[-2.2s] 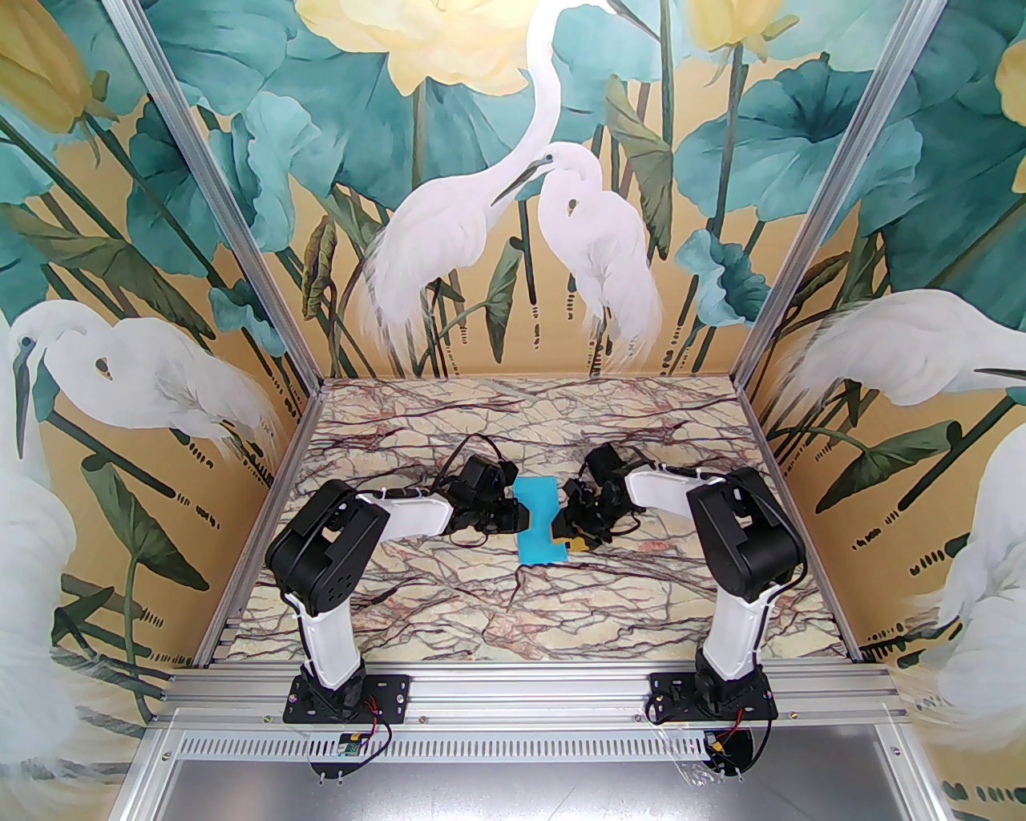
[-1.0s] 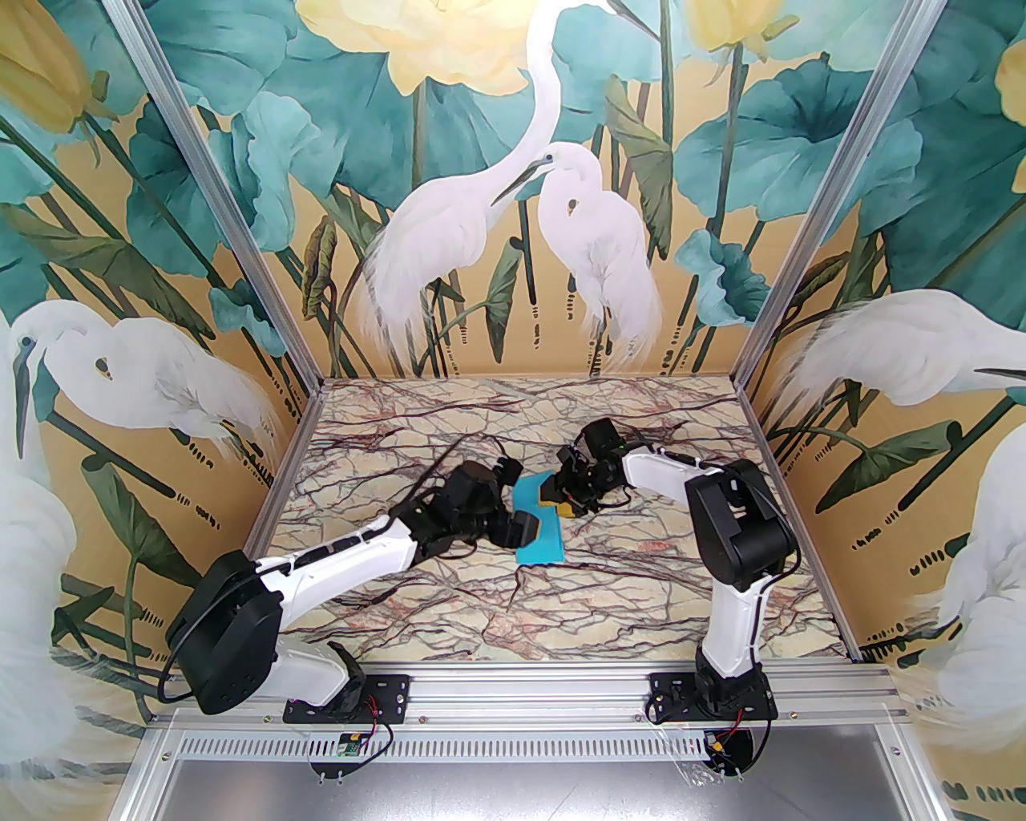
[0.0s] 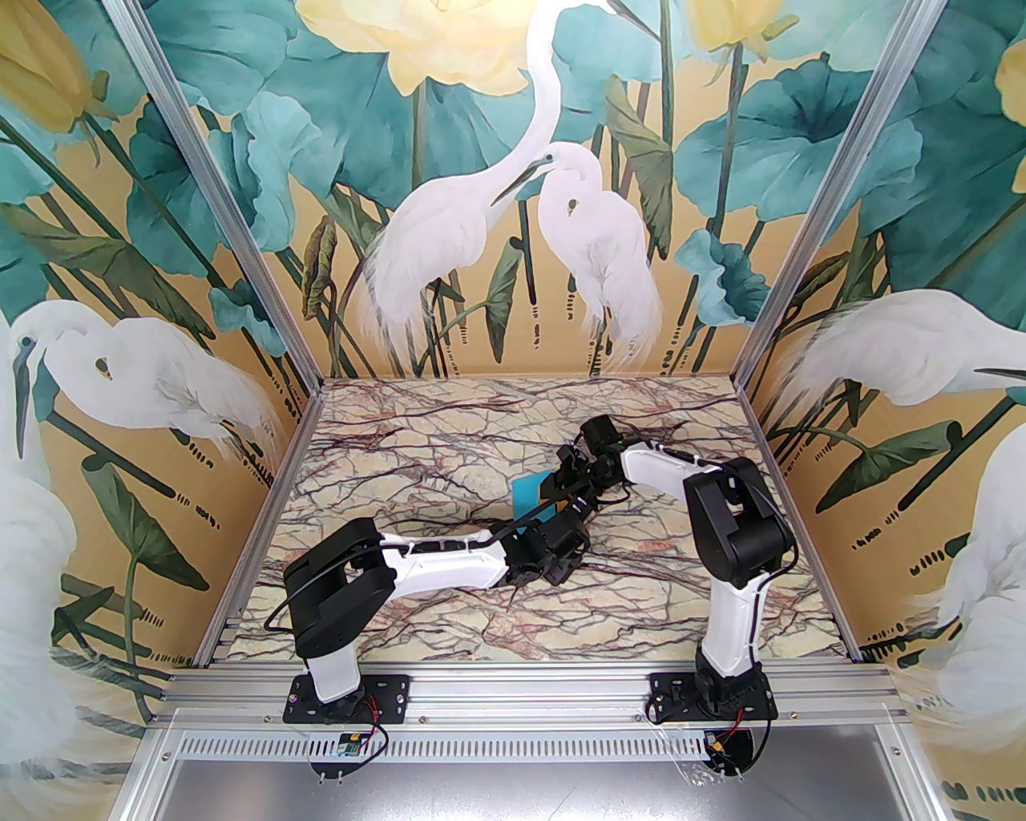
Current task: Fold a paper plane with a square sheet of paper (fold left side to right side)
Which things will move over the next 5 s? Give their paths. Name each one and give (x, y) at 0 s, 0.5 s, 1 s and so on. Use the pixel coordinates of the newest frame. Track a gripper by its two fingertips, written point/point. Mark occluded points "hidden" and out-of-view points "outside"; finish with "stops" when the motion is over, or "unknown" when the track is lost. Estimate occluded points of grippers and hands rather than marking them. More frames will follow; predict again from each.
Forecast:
left gripper: (555, 568)/(551, 571) (553, 566)/(550, 569) (545, 555)/(541, 558) (536, 543)/(533, 547) (529, 534)/(526, 539) stops
right gripper: (542, 499)/(561, 510) (542, 499)/(561, 510) (548, 514)/(563, 523) (554, 530)/(565, 536) (559, 544)/(565, 549) stops

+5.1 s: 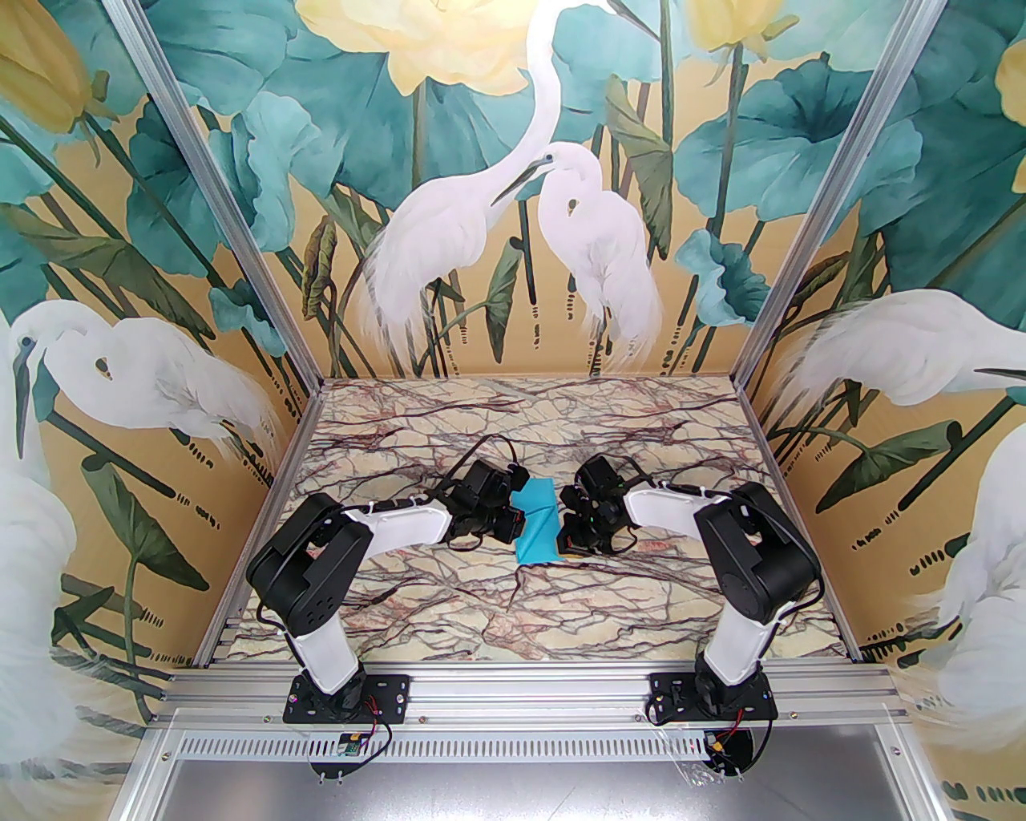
left gripper: (524, 528)/(521, 532) (526, 528)/(523, 532) (527, 528)/(524, 532) (527, 528)/(524, 532) (527, 528)/(524, 532) (527, 528)/(524, 532) (527, 528)/(524, 532) (518, 504)/(517, 509) (522, 513)/(520, 518) (528, 531)/(526, 536) (534, 546)/(531, 551)
right gripper: (559, 550)/(566, 556) (559, 550)/(566, 556) (558, 545)/(565, 552) (551, 522)/(557, 528) (541, 515)/(547, 520) (538, 521)/(544, 526) stops

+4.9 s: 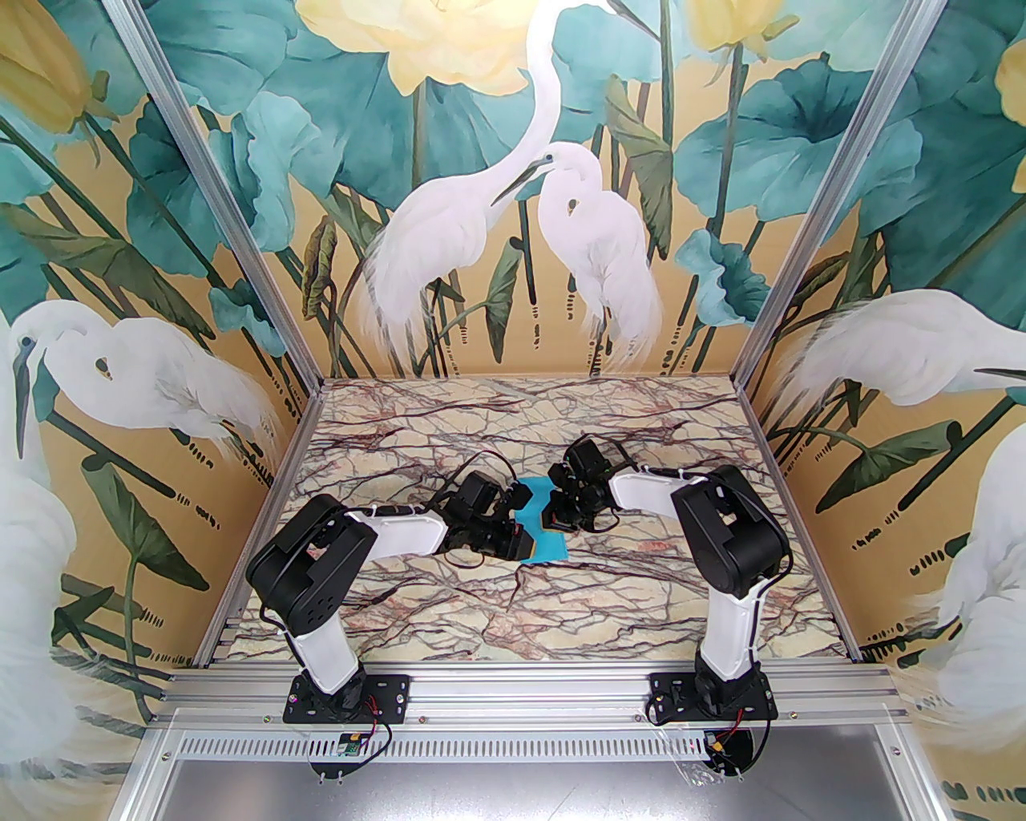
blue folded paper: (539, 520) (539, 520) (539, 520) (540, 520) (540, 520) (540, 520) (542, 517) (552, 507) stops

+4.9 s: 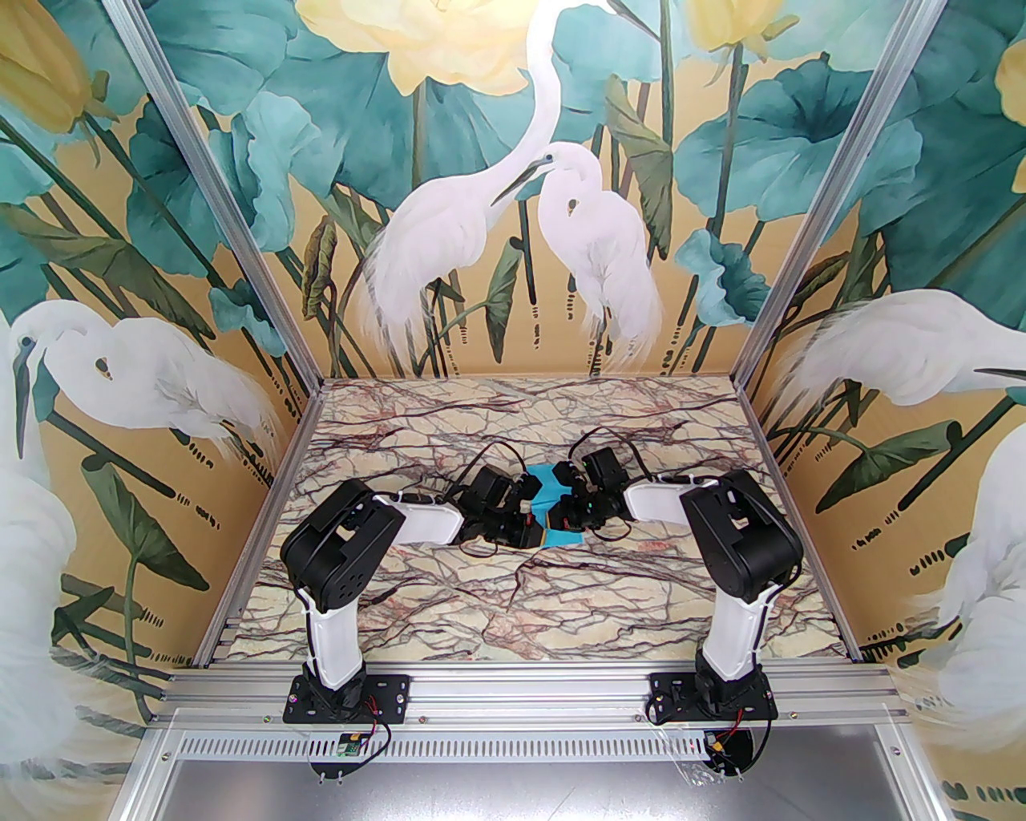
left gripper: (547, 534)/(545, 539) (546, 536)/(544, 541) (545, 537)/(543, 542) (545, 538)/(543, 542) (543, 539)/(542, 544) (550, 531)/(547, 536) (556, 523)/(553, 528) (559, 519)/(556, 524) (558, 520)/(555, 524) (552, 510)/(549, 515) (546, 499)/(544, 504)
right gripper: (548, 520)/(553, 524) (551, 518)/(556, 522) (558, 510)/(563, 515) (565, 501)/(570, 506) (571, 495)/(575, 500) (571, 495)/(575, 500) (571, 495)/(575, 500) (572, 493)/(577, 499) (583, 482)/(587, 490) stops

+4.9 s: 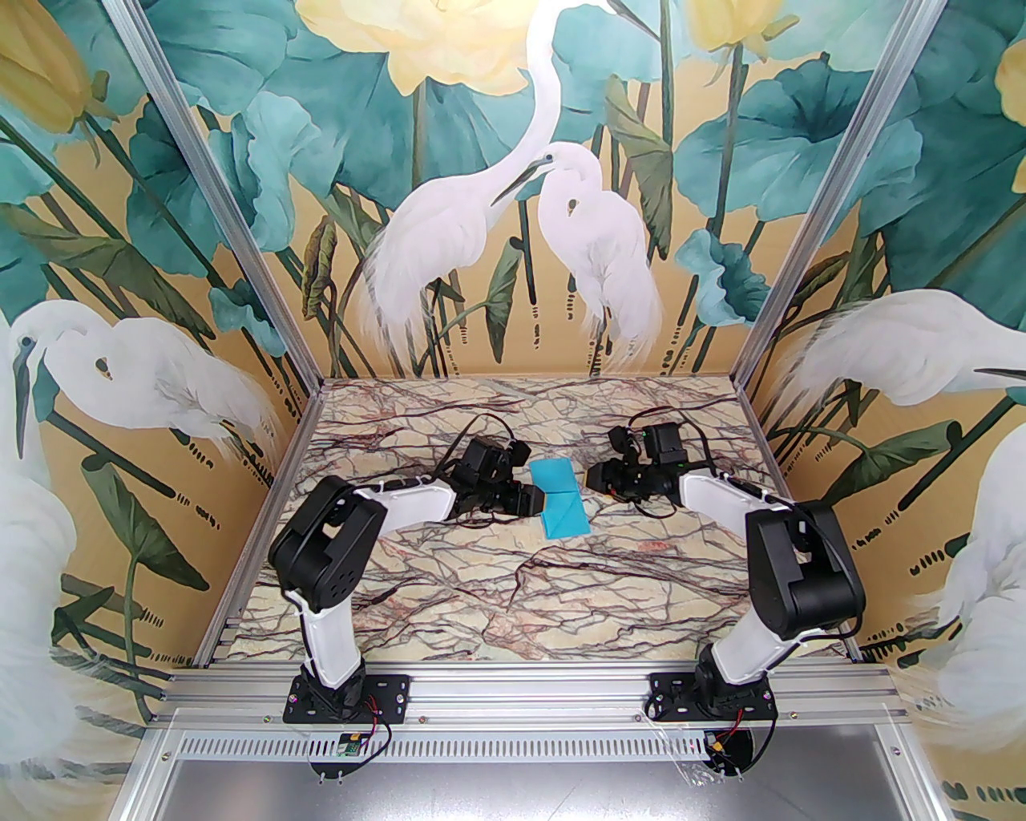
blue folded paper: (559, 497) (559, 497) (559, 496) (558, 495) (558, 494) (558, 494) (558, 493) (558, 488) (557, 453) (546, 363) (526, 348)
left gripper: (545, 500)/(543, 505) (550, 490)/(548, 495) (544, 493)/(542, 497) (540, 495)/(539, 500) (535, 489)/(534, 494) (526, 487)/(524, 492) (521, 490)/(519, 495) (512, 480)/(512, 485) (504, 453)/(504, 458) (499, 396)/(494, 409) (505, 385)/(487, 419)
right gripper: (587, 479)/(593, 489) (581, 482)/(589, 494) (566, 485)/(580, 500) (552, 482)/(572, 498) (551, 478)/(569, 491) (551, 479)/(570, 494) (549, 479)/(569, 493) (553, 475)/(565, 485) (557, 446)/(561, 453) (552, 369)/(554, 375) (531, 357)/(533, 363)

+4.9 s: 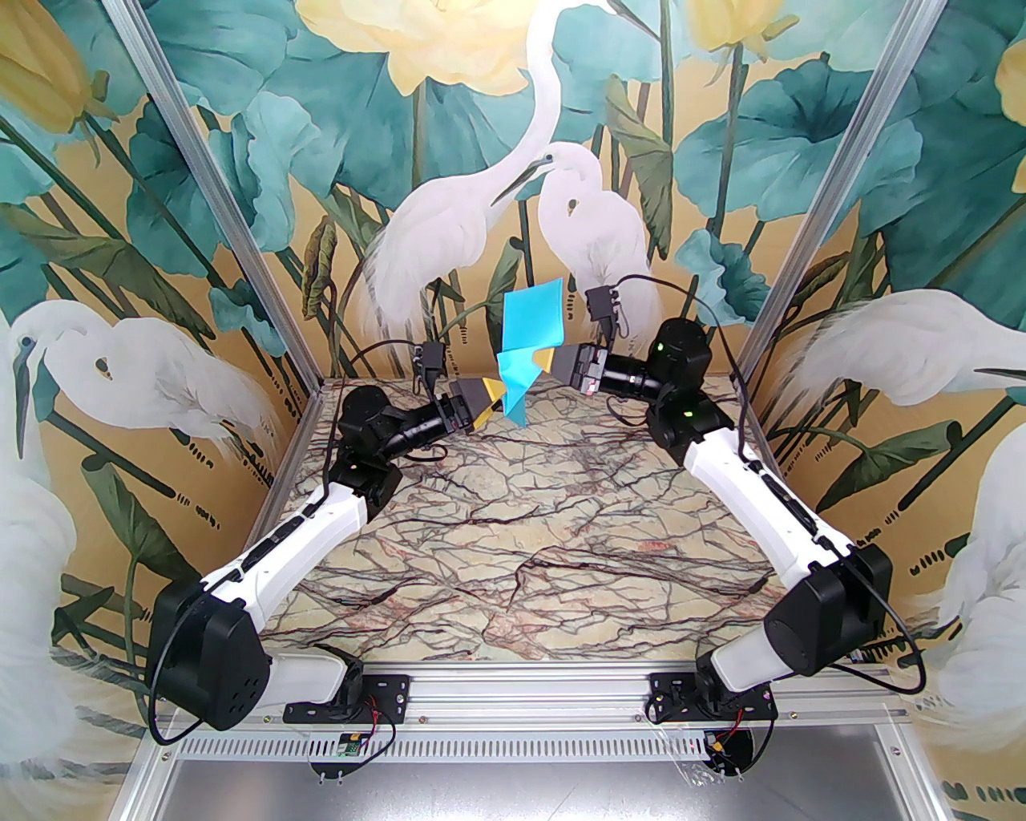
blue folded paper: (527, 346) (523, 352) (520, 374) (518, 406) (517, 438) (502, 493) (509, 515) (516, 521) stops
left gripper: (505, 386)/(486, 422) (505, 382)/(489, 413) (508, 398)/(496, 422) (513, 428)/(506, 444) (518, 457)/(516, 465) (516, 520)/(513, 524) (527, 533)/(524, 536) (543, 504)/(537, 510) (544, 476)/(531, 489) (511, 490)/(483, 508) (499, 495)/(465, 516)
right gripper: (532, 356)/(534, 362) (528, 359)/(529, 366) (543, 371)/(545, 378) (572, 387)/(575, 397) (600, 404)/(605, 415) (638, 438)/(643, 448) (652, 457)/(657, 467) (636, 464)/(642, 474) (592, 465)/(599, 475) (537, 465)/(544, 472) (519, 475)/(542, 483)

